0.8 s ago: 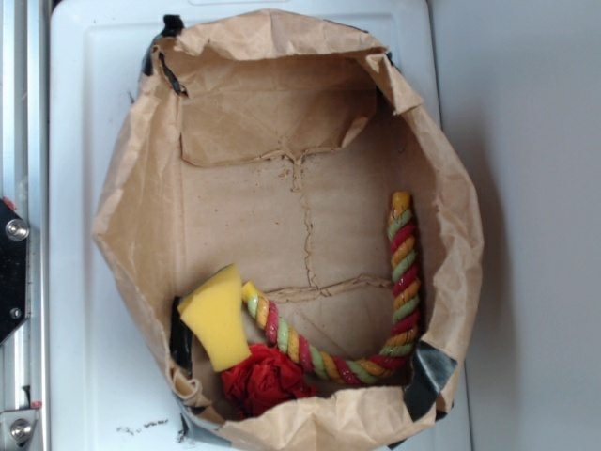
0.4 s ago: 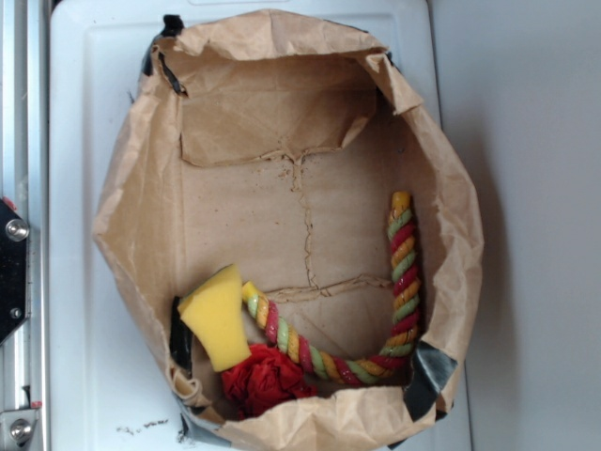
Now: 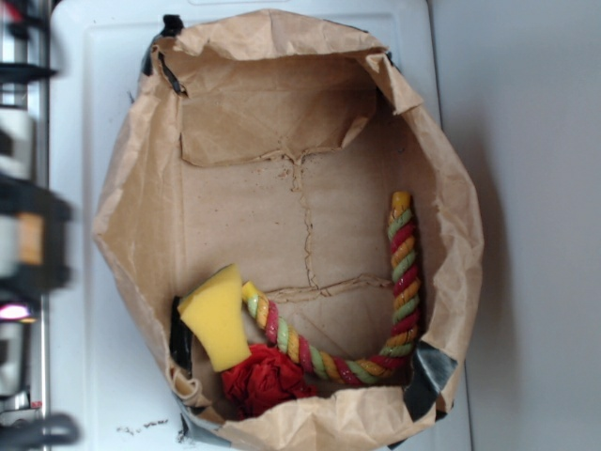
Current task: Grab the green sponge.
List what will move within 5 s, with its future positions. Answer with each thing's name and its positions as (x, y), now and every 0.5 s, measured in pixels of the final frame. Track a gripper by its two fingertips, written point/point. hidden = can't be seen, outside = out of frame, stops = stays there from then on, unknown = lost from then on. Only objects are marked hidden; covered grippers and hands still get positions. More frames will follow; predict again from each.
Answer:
black robot gripper: outside (191, 353)/(249, 179) (201, 332)/(255, 169) (198, 314)/(255, 171) (211, 288)/(272, 159) (231, 258)/(296, 140) (190, 288)/(260, 171) (163, 317)/(229, 195) (174, 346)/(232, 222) (184, 358)/(238, 243) (190, 356)/(244, 257)

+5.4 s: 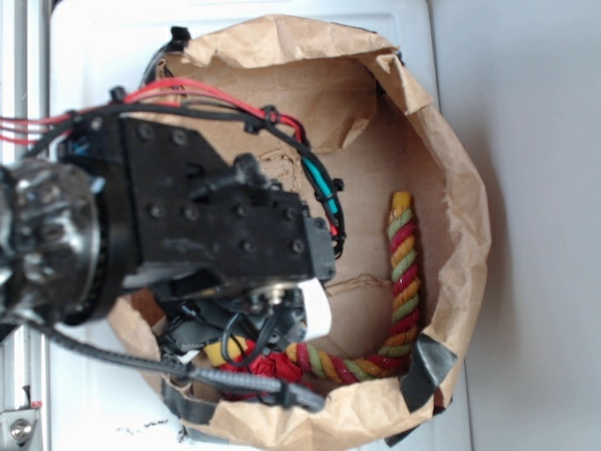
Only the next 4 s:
yellow and green sponge: (216, 317) (217, 318) (217, 319) (215, 319) (191, 289) (186, 232) (194, 175) (207, 131) (224, 128)
black robot gripper: (195, 354)/(249, 268) (199, 349)/(241, 280) (202, 343)/(233, 293) (201, 338)/(224, 303) (178, 306)/(202, 273) (182, 245)/(196, 214) (194, 190)/(201, 157) (209, 151)/(210, 114) (230, 152)/(225, 113)

